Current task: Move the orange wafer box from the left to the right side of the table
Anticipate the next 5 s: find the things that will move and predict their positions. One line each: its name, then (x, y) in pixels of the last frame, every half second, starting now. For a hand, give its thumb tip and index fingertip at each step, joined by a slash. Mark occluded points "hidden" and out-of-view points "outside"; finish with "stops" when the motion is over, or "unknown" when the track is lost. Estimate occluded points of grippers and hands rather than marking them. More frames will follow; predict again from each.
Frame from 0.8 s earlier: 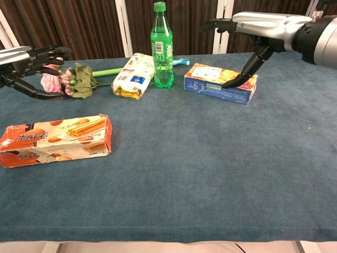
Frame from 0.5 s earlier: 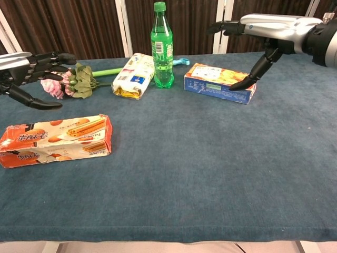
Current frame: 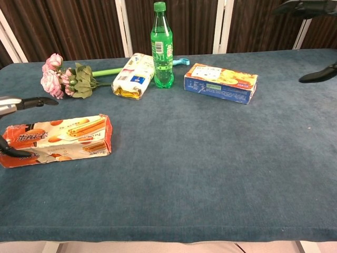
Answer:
orange wafer box: (56, 141) (56, 137) (70, 125) (100, 110) (110, 106) (110, 104) (115, 94) (165, 82) (231, 111) (252, 127) (251, 129)
left robot hand: (32, 154)/(58, 103) (26, 159)/(47, 114) (36, 151)/(53, 109) (63, 134)/(80, 90) (72, 130)/(90, 86) (71, 127)/(90, 83) (64, 121)/(82, 71) outside outside outside outside
right robot hand: (299, 80)/(274, 12) (315, 92)/(284, 25) (291, 98)/(256, 33) (211, 101)/(180, 39) (160, 114)/(137, 58) (141, 124)/(125, 74) (145, 113)/(134, 65) (195, 100)/(182, 52) (259, 128)/(241, 87) (295, 137)/(268, 88) outside

